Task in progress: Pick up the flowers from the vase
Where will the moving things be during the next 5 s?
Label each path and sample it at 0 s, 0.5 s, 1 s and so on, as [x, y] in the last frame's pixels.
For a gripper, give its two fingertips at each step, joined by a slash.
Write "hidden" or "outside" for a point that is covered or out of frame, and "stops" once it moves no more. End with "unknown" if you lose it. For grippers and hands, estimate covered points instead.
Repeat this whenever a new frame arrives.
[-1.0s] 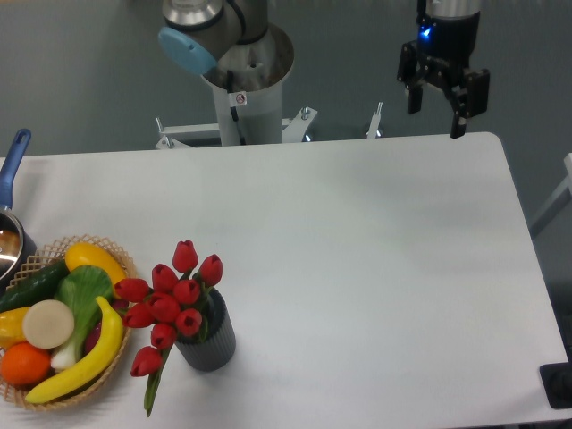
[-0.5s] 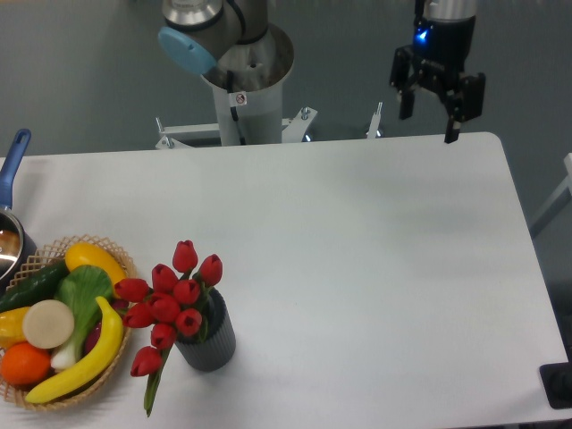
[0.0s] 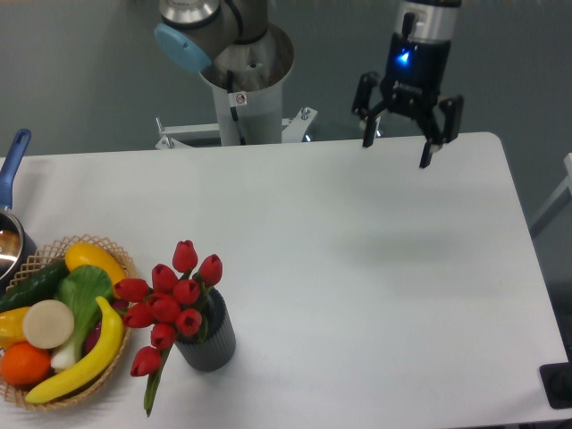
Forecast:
gripper: [420, 163]/[368, 145] [376, 213]/[321, 191] [327, 253]/[278, 225] [267, 284]/[226, 246] [244, 293]/[205, 252] [239, 317]/[198, 274] [225, 326]/[187, 282] [211, 331]/[176, 285] [203, 332]/[180, 301] [194, 329]/[178, 307] [192, 326]/[177, 306]

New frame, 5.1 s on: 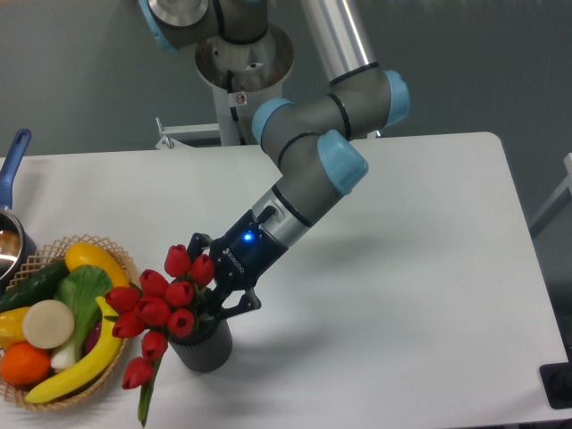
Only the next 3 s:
bouquet of red tulips: [162, 315] [158, 298] [152, 275] [147, 253] [229, 245] [312, 238] [395, 231]
gripper: [191, 325]/[176, 304] [185, 309]/[169, 288] [180, 290]/[161, 267] [176, 279]/[153, 254] [272, 266]/[244, 243] [382, 251]/[351, 232] [388, 254]/[357, 236]

